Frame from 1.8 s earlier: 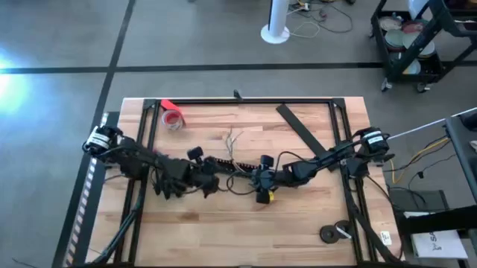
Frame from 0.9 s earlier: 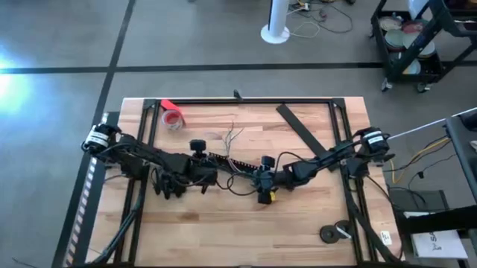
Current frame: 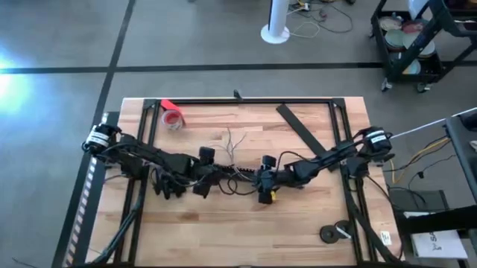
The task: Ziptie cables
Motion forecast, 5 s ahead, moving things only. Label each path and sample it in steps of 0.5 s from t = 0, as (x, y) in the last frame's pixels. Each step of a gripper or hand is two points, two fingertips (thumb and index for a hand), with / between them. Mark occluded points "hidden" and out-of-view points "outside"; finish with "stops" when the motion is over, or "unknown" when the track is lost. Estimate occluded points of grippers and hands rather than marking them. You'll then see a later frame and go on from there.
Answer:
black slotted cable duct: (252, 175) (261, 180) (264, 181) (264, 180) (263, 178) (263, 177) (265, 177) (265, 179) (265, 182) (265, 180) (265, 177)
bundle of thin colored wires: (238, 165) (240, 169) (241, 169) (241, 168) (241, 174) (241, 181) (244, 184) (246, 191) (245, 199) (245, 195) (243, 189)
left gripper: (233, 169)/(232, 176) (233, 168)/(232, 180) (232, 168)/(233, 185) (229, 181)/(234, 194) (227, 191)/(234, 200) (226, 196)/(233, 204) (223, 198)/(231, 207) (222, 199)/(230, 210) (225, 201)/(231, 212) (226, 201)/(233, 212) (225, 197)/(234, 206)
right gripper: (247, 175)/(247, 179) (249, 177)/(249, 180) (242, 171)/(241, 175) (234, 167)/(233, 171) (231, 172)/(230, 176) (230, 179)/(229, 183) (232, 181)/(232, 185) (234, 189)/(234, 192) (234, 199)/(234, 202) (233, 194)/(233, 197) (231, 187)/(231, 190)

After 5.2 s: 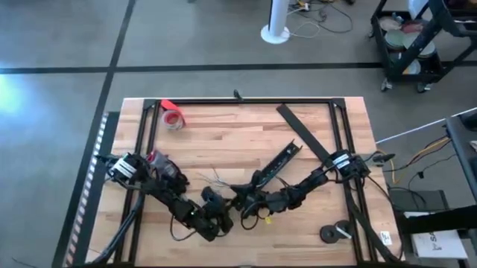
bundle of thin colored wires: (242, 187) (241, 191) (240, 196) (238, 196) (236, 195) (235, 196) (234, 197) (233, 197) (233, 197) (227, 195) (225, 194)
left gripper: (224, 195)/(235, 203) (224, 193)/(233, 198) (226, 194)/(230, 198) (225, 194)/(230, 199) (225, 195)/(230, 199) (225, 195)/(230, 199) (225, 195)/(230, 199) (225, 195)/(230, 199) (224, 193)/(229, 197) (216, 192)/(225, 202) (201, 192)/(204, 199)
right gripper: (230, 185)/(230, 188) (230, 190)/(230, 193) (230, 199)/(230, 202) (228, 200)/(228, 203) (225, 200)/(226, 204) (224, 199)/(225, 203) (223, 199)/(224, 202) (222, 198)/(223, 202) (221, 198)/(222, 202) (224, 194)/(225, 197) (225, 191)/(226, 195)

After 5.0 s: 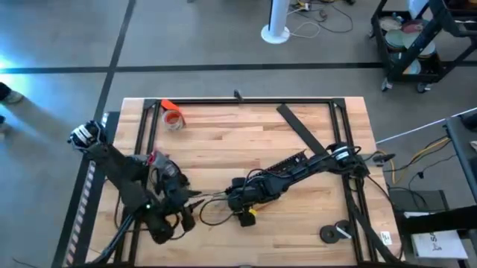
black slotted cable duct: (265, 177) (263, 178) (262, 178) (260, 179) (257, 181) (254, 182) (248, 188) (248, 190) stops
left gripper: (201, 192)/(204, 199) (210, 192)/(215, 199) (218, 192)/(225, 199) (223, 192)/(230, 199) (221, 192)/(227, 199) (220, 191)/(224, 199) (216, 191)/(220, 198) (219, 188)/(225, 197) (240, 190)/(243, 200) (262, 193)/(262, 201) (260, 193)/(259, 200)
right gripper: (225, 191)/(226, 195) (239, 185)/(240, 189) (253, 178)/(254, 183) (265, 173)/(266, 179) (273, 172)/(274, 177) (281, 170)/(282, 175) (286, 177)/(287, 183) (291, 183)/(292, 189) (288, 189)/(289, 194) (284, 194)/(285, 198) (284, 194)/(285, 198)
hand on the left: outside outside outside outside outside (9, 47)/(17, 54) (44, 26)/(51, 31) (106, 12)/(113, 14) outside outside outside
hand on the right: outside outside outside outside outside (7, 37)/(13, 45) (40, 17)/(46, 24) (101, 5)/(105, 11) outside outside outside

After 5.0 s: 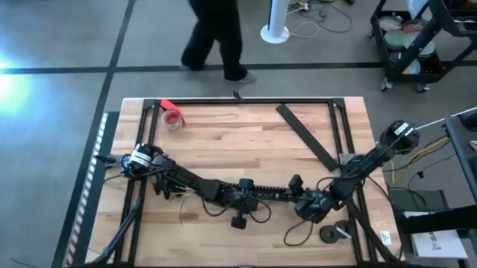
black slotted cable duct: (246, 192) (243, 191) (240, 191) (238, 191) (236, 191) (236, 191) (236, 190) (237, 190) (240, 187) (243, 182) (243, 182)
bundle of thin colored wires: (225, 193) (224, 192) (224, 192) (221, 192) (220, 191) (222, 191) (227, 190) (230, 190) (233, 187) (239, 183) (240, 183)
white tower fan: (277, 16) (277, 16) (277, 16) (277, 16) (277, 16) (277, 16) (277, 16) (278, 16) (284, 18) (309, 24) (332, 29)
left gripper: (260, 193)/(259, 200) (267, 192)/(265, 199) (266, 191)/(265, 197) (263, 191)/(262, 197) (262, 190)/(260, 197) (261, 190)/(259, 197) (261, 190)/(259, 196) (261, 189)/(260, 195) (264, 185)/(264, 192) (267, 178)/(266, 186) (263, 177)/(261, 189)
right gripper: (284, 194)/(285, 198) (282, 194)/(282, 198) (279, 192)/(279, 197) (273, 192)/(274, 197) (271, 191)/(272, 196) (279, 191)/(279, 194) (286, 191)/(287, 194) (291, 187)/(292, 193) (292, 170)/(295, 183) (299, 134)/(297, 146) (295, 116)/(289, 127)

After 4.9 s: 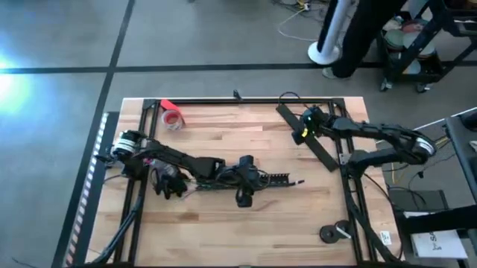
flat black duct cover: (307, 138) (306, 138) (299, 143) (287, 153) (279, 158) (277, 156) (276, 154) (275, 152) (274, 151) (275, 149) (279, 146)
left gripper: (265, 176)/(264, 187) (252, 184)/(248, 197) (247, 182)/(244, 194) (246, 182)/(244, 191) (246, 182)/(245, 189) (248, 183)/(248, 190) (251, 183)/(250, 190) (253, 184)/(253, 191) (252, 181)/(252, 191) (249, 179)/(249, 191) (246, 177)/(246, 188)
right gripper: (295, 116)/(290, 127) (293, 116)/(286, 124) (284, 125)/(279, 132) (270, 140)/(267, 149) (260, 149)/(258, 159) (255, 147)/(253, 158) (253, 145)/(251, 157) (250, 143)/(249, 156) (248, 141)/(246, 155) (248, 140)/(246, 154) (248, 137)/(247, 150)

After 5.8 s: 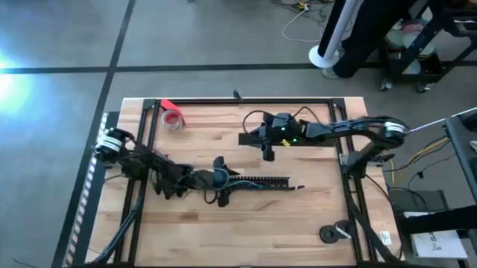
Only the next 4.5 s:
black slotted cable duct: (243, 183) (244, 183) (241, 185) (221, 190) (213, 188) (217, 187) (221, 187) stops
flat black duct cover: (286, 140) (298, 139) (300, 147) (298, 158) (293, 166) (290, 170) (289, 170) (289, 168) stops
bundle of thin colored wires: (240, 185) (241, 185) (239, 186) (220, 190) (216, 189) (218, 188) (221, 187) stops
left gripper: (241, 173)/(241, 183) (252, 174)/(254, 184) (254, 180)/(255, 187) (235, 184)/(235, 190) (245, 179)/(246, 185) (251, 177)/(252, 183) (250, 176)/(250, 182) (245, 174)/(246, 183) (242, 174)/(243, 185) (240, 176)/(241, 187)
right gripper: (249, 133)/(249, 145) (261, 134)/(261, 145) (263, 144)/(264, 156) (261, 158)/(264, 170) (257, 168)/(259, 180) stops
hand on the left: outside outside outside outside outside (392, 46)/(389, 54) (434, 38)/(434, 45) outside outside outside
hand on the right: outside outside (365, 36)/(369, 45) outside (404, 67)/(405, 74) (409, 53)/(409, 61) (443, 32)/(445, 41) outside outside outside

